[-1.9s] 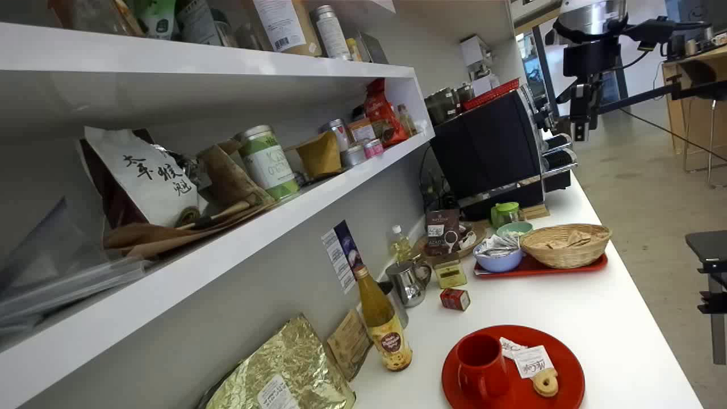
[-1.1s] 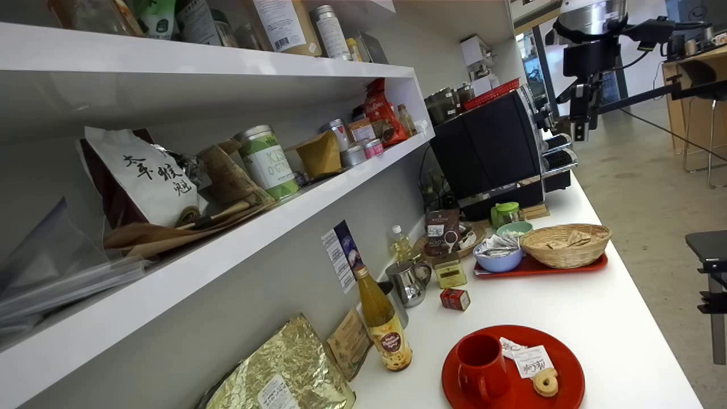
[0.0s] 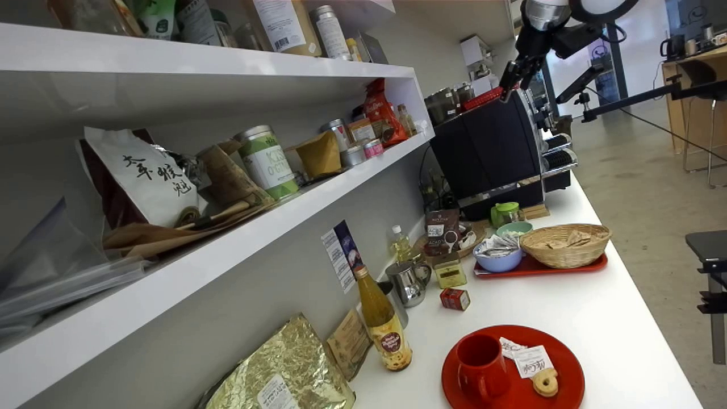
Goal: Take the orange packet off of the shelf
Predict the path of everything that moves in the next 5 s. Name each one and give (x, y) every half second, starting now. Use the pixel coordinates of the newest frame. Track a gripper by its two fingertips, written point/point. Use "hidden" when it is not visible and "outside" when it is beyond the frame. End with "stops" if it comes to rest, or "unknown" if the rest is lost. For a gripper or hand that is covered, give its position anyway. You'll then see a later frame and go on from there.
orange Tim Hortons packet: (383, 115) (383, 115) (383, 115) (383, 115) (383, 115) (383, 115) (383, 115) (384, 115) (392, 118) (404, 124) (416, 129)
gripper: (522, 88)/(503, 100) (477, 92)/(459, 104) (436, 102)/(419, 112) (427, 106)/(410, 117) (414, 111)/(397, 121) (410, 113)/(393, 124) (407, 116)/(391, 127) (403, 122)/(392, 130) (398, 126)/(396, 128) (399, 127)/(399, 127) (418, 133)/(418, 133)

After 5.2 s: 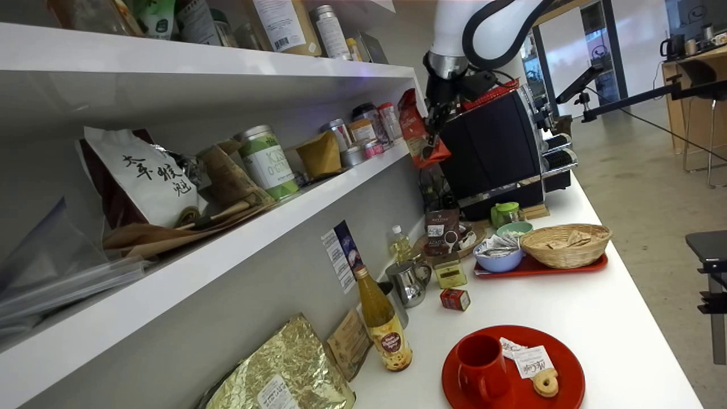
orange Tim Hortons packet: (421, 132) (447, 167) (449, 211) (460, 256) (455, 306) (451, 356) (439, 394) (426, 406) (419, 408) hidden hidden
gripper: (433, 145)/(432, 145) (460, 177)/(460, 178) (470, 221)/(471, 221) (492, 262)/(493, 263) (515, 321)/(516, 322) (498, 364)/(499, 366) (483, 399)/(484, 401) outside outside outside outside

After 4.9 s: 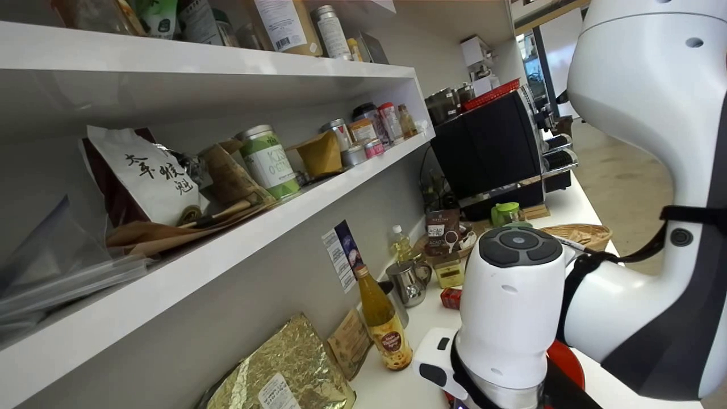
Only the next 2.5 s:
gripper: outside outside outside outside outside (520, 384)/outside

